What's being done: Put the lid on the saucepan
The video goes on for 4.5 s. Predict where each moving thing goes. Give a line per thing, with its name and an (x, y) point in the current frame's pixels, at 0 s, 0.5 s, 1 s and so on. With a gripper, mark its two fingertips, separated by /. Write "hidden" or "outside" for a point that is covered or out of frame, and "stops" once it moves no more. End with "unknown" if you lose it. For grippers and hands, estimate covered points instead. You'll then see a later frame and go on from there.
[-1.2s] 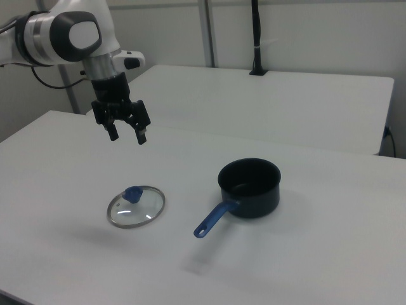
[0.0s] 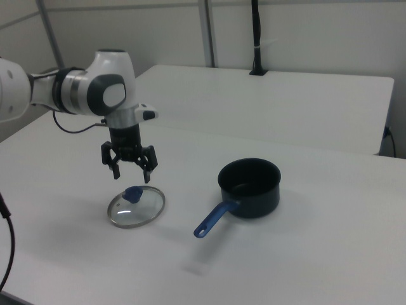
glass lid with blue knob: (136, 207) (135, 207) (141, 199) (155, 182) (184, 171) (226, 168) (244, 168) (251, 170) (252, 172) (253, 175)
gripper: (148, 182)/(120, 179) (144, 194)/(117, 192) (140, 199)/(123, 197) (147, 188)/(130, 186) (189, 157)/(171, 155) (237, 161)/(218, 159) (251, 159)/(232, 157) (254, 163)/(235, 161) (256, 164)/(235, 162) (257, 149)/(229, 146)

